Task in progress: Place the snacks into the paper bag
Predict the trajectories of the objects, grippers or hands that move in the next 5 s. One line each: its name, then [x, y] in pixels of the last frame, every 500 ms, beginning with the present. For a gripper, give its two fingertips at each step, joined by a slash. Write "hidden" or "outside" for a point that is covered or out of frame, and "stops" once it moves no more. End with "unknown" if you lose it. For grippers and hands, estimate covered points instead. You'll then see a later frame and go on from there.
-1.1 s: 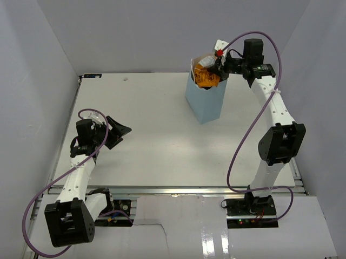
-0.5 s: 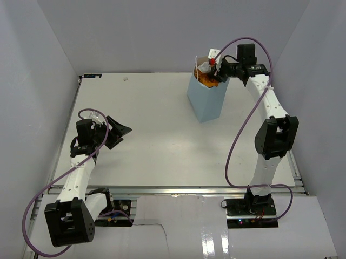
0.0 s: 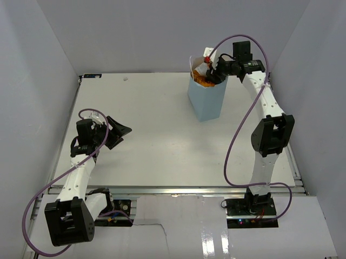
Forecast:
robot's right gripper: [206, 79]/[209, 69] [208, 68]/[217, 55] [211, 52]/[214, 47] [202, 65]/[203, 63] [210, 68]/[210, 67] [210, 73]/[210, 73] [210, 76]/[210, 76] [208, 74]/[208, 73] [207, 65]/[208, 64] [205, 83]/[206, 82] [205, 84]/[205, 83]

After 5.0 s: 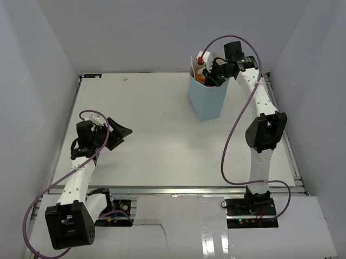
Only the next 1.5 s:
robot's left gripper: [123, 139]/[131, 131] [123, 138]/[131, 130] [116, 123]/[127, 117] [106, 113]/[120, 109]
robot's right gripper: [205, 84]/[205, 83] [206, 74]/[208, 72] [216, 80]/[229, 67] [227, 115]/[243, 108]

